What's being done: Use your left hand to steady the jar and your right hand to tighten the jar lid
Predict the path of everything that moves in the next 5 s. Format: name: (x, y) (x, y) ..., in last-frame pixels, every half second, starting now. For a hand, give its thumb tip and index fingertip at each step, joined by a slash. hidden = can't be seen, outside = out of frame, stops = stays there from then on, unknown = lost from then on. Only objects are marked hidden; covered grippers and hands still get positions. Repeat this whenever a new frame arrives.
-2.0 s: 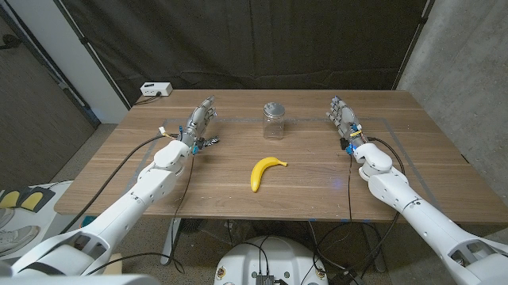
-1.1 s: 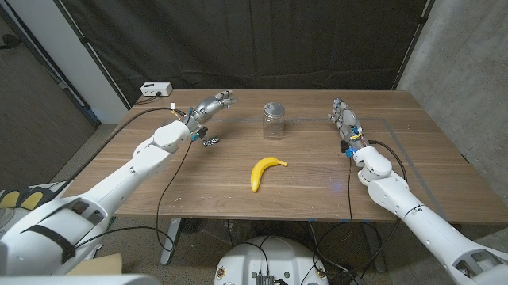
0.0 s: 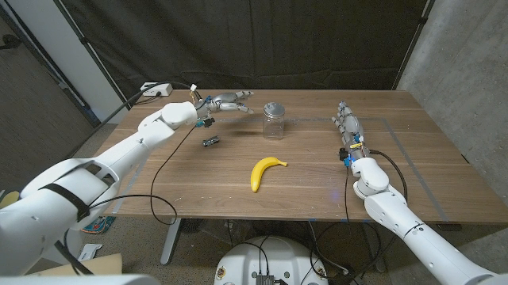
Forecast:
clear jar with metal lid: (274, 121) (274, 121) (274, 121) (274, 121) (276, 120) (283, 119) (284, 119) (270, 125) (270, 128) stops
left robot hand: (252, 112)/(253, 93) (257, 117)/(260, 97) (262, 120)/(265, 101) (266, 123)/(270, 105) (270, 126)/(275, 108) (275, 128)/(281, 110) (278, 127)/(281, 110) (262, 135)/(267, 117) (261, 138)/(268, 118) stops
right robot hand: (332, 119)/(341, 102) (332, 118)/(342, 102) (332, 117)/(341, 101) (332, 115)/(340, 99) (332, 115)/(340, 99) (333, 116)/(342, 101) (333, 116)/(341, 101) (328, 111)/(333, 95) (314, 105)/(317, 89) (283, 102)/(288, 84) (276, 116)/(277, 90)

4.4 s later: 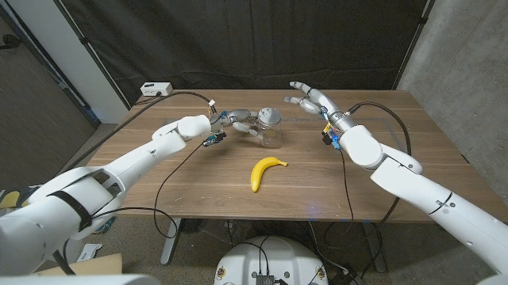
right robot hand: (284, 99)/(291, 83) (278, 113)/(279, 89) (274, 118)/(267, 94) (270, 122)/(255, 103) (268, 125)/(251, 106) (268, 127)/(251, 109) (265, 127)/(253, 111) (262, 127)/(255, 113) (260, 126)/(258, 114) (260, 123)/(265, 112) (260, 121)/(270, 112)

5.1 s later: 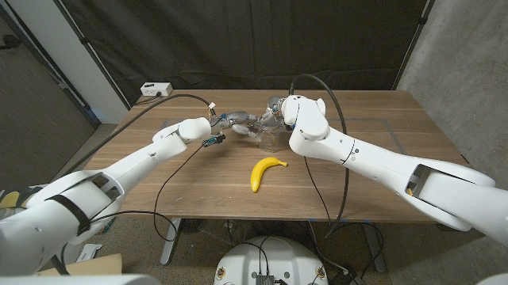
left robot hand: (260, 140)/(268, 122) (259, 135)/(266, 122) (260, 129)/(266, 120) (262, 133)/(268, 119) (265, 138)/(270, 118) (273, 138)/(271, 112) stops
right robot hand: (260, 121)/(271, 112) (260, 120)/(274, 112) (259, 119)/(275, 112) (261, 118)/(276, 111) (262, 116)/(277, 111) (262, 112)/(274, 107) (265, 99)/(265, 98) (263, 101)/(266, 79) (265, 110)/(265, 84) (269, 119)/(264, 97) (271, 126)/(261, 106)

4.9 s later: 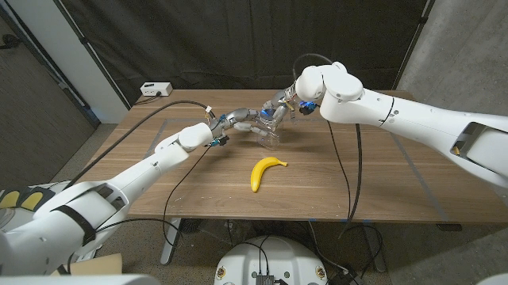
clear jar with metal lid: (271, 129) (270, 129) (271, 129) (271, 128) (273, 128) (274, 127) (276, 128) (279, 131) (280, 133) (282, 136) (283, 137)
left robot hand: (274, 137)/(270, 114) (274, 137)/(270, 114) (273, 137)/(270, 115) (272, 138)/(270, 116) (270, 135)/(270, 117) stops
right robot hand: (271, 127)/(263, 107) (269, 123)/(256, 105) (271, 124)/(259, 112) (272, 124)/(261, 113) (271, 123)/(266, 111) (270, 122)/(271, 110) (269, 121)/(276, 110) (268, 120)/(279, 112) (268, 120)/(282, 113) (270, 119)/(283, 115) (273, 112)/(286, 109)

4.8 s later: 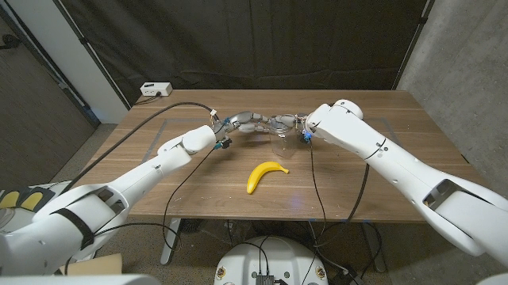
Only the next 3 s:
left robot hand: (269, 131)/(274, 122) (270, 133)/(274, 119) (270, 135)/(274, 117) (270, 133)/(272, 112) (267, 118)/(264, 99) (247, 95)/(241, 81) (220, 84)/(217, 74)
right robot hand: (271, 119)/(284, 116) (276, 101)/(289, 98) (281, 83)/(294, 81) (286, 67)/(299, 66) (292, 62)/(301, 61) (303, 63)/(304, 61) (312, 67)/(314, 61)

